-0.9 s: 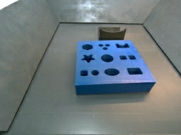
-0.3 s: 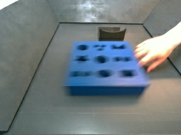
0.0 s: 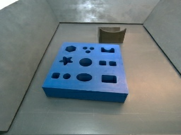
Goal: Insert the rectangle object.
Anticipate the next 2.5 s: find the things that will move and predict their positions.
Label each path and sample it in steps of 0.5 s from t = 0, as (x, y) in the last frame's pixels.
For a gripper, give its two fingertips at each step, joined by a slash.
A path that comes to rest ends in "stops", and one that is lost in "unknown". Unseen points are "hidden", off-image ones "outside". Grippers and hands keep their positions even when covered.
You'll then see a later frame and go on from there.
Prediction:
light blue rectangular block: hidden (99, 15) (110, 38) (117, 53) (113, 61) (113, 68)
robot gripper: outside (87, 8)/(113, 9) (98, 40)/(122, 41) (106, 53)/(128, 55) (103, 61)/(124, 63) (103, 68)/(123, 70)

